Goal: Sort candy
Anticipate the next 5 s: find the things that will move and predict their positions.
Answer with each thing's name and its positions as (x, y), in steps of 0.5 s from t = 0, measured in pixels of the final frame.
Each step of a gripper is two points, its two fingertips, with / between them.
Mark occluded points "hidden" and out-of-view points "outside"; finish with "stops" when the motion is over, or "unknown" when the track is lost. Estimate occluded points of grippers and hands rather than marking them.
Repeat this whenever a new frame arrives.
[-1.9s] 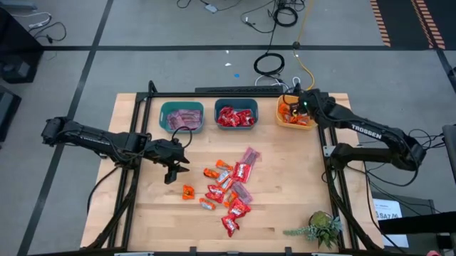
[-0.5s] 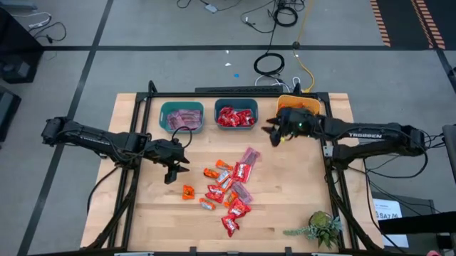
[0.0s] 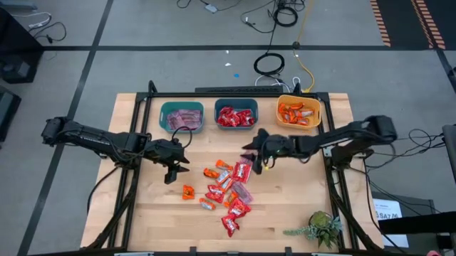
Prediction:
orange wrapped candy: (224, 165) (224, 165) (226, 165) (227, 164) (243, 151) (270, 128) (291, 110) stops
robot's left gripper: (190, 163)/(189, 170) (189, 163)/(189, 170) (189, 163)/(189, 170) (189, 163)/(189, 170) (190, 163)/(189, 170) (191, 163)/(191, 170) (197, 161)/(196, 169) (202, 159)/(201, 166) (201, 152)/(202, 161) (201, 148)/(203, 159) (210, 143)/(216, 154)
robot's right gripper: (240, 155)/(242, 148) (223, 163)/(225, 156) (219, 167)/(222, 155) (226, 169)/(227, 164) (237, 141)/(237, 141) (283, 111)/(283, 111) (304, 106)/(307, 106) (297, 110)/(306, 109) (292, 113)/(300, 112) (295, 122)/(303, 121) (290, 128)/(297, 125)

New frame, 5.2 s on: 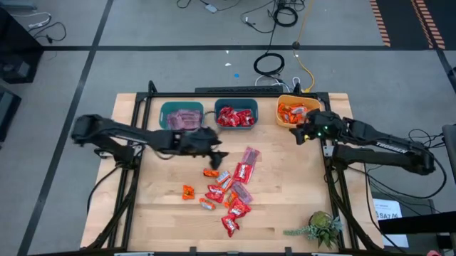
purple candy packet: (250, 158) hidden hidden (229, 171) (213, 155) (192, 135) (175, 120) (175, 120) (175, 120) (177, 121) hidden
red candy packet: (242, 173) (242, 173) (242, 174) (233, 169) stops
robot's left gripper: (222, 142)/(229, 153) (249, 140)/(258, 150) (248, 153)/(257, 162) (244, 155)/(246, 158) (227, 131)/(227, 131) (188, 115)/(189, 115) (174, 104)/(175, 105) (173, 101)/(175, 102) (174, 101)/(177, 102) (178, 103)/(184, 105) (190, 117)/(195, 121)
robot's right gripper: (290, 129)/(296, 126) (289, 136)/(295, 131) (290, 138)/(295, 132) (290, 138)/(296, 132) (290, 138)/(295, 132) (287, 134)/(292, 129) (283, 133)/(289, 130) (280, 137)/(285, 134) stops

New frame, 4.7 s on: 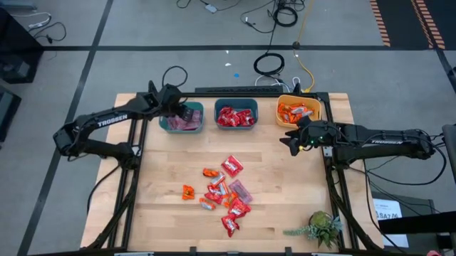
crumpled orange candy: (188, 192) (188, 192) (188, 192) (188, 192) (192, 194) (197, 197) (225, 155) (255, 117) (285, 100) (287, 110) (284, 111)
robot's left gripper: (182, 108)/(188, 110) (193, 126)/(198, 130) (192, 151)/(197, 155) (188, 168)/(192, 174) (192, 184)/(193, 191) (193, 193)/(193, 194) (217, 163)/(218, 164) (252, 109)/(252, 109) (284, 94)/(284, 94) (287, 96)/(289, 100) (286, 89)/(289, 94)

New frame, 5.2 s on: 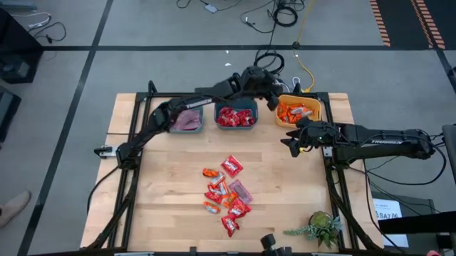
red candy packet: (232, 166) (232, 166) (232, 166) (232, 166) (232, 166) (232, 166) (232, 166) (232, 166) (232, 166) (230, 158) (229, 136)
robot's left gripper: (278, 87)/(281, 92) (259, 109)/(261, 114) (265, 124)/(267, 131) (258, 138)/(260, 144) (220, 141)/(222, 146) (198, 143)/(199, 149) (192, 143)/(193, 149) (192, 146)/(193, 152) (192, 149)/(193, 155) (191, 153)/(191, 160) (191, 157)/(190, 164)
robot's right gripper: (281, 140)/(286, 134) (281, 140)/(286, 134) (281, 141)/(286, 135) (281, 141)/(286, 134) (278, 138)/(283, 132) (278, 128)/(285, 121) (277, 129)/(286, 121) (258, 151)/(263, 137) (235, 161)/(240, 147) (229, 172)/(231, 159) (230, 159)/(230, 158)

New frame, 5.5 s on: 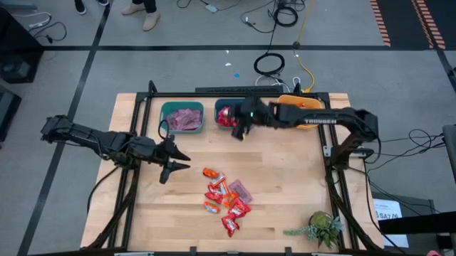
red candy packet: (227, 114) (233, 112) (240, 112) (242, 112) hidden (244, 112) stops
orange wrapped candy: (211, 173) (211, 173) (211, 173) (211, 173) (211, 173) (211, 173) (211, 173) (211, 173) (211, 172) (215, 164) (231, 136)
robot's right gripper: (231, 115)/(231, 115) (238, 105)/(239, 104) (239, 107)/(243, 103) (239, 106)/(244, 101) (228, 120)/(232, 114) (219, 142)/(222, 135) (215, 156)/(218, 149) (214, 175)/(214, 167) (209, 177)/(210, 171) (211, 170)/(212, 169) (225, 135)/(226, 134)

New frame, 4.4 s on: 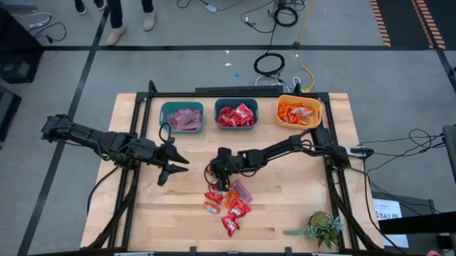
orange wrapped candy: (213, 170) (222, 141) (268, 117) (292, 109) (294, 110) (294, 111) (294, 112) (294, 112) hidden (294, 112) (294, 112)
robot's right gripper: (211, 173)/(211, 172) (221, 144)/(221, 143) (265, 106)/(265, 106) (300, 101)/(301, 101) (304, 104)/(308, 104) (302, 106)/(311, 105) (300, 105)/(310, 104) (289, 112)/(295, 108) (264, 129)/(266, 121) (242, 153)/(241, 142) (229, 170)/(225, 160)

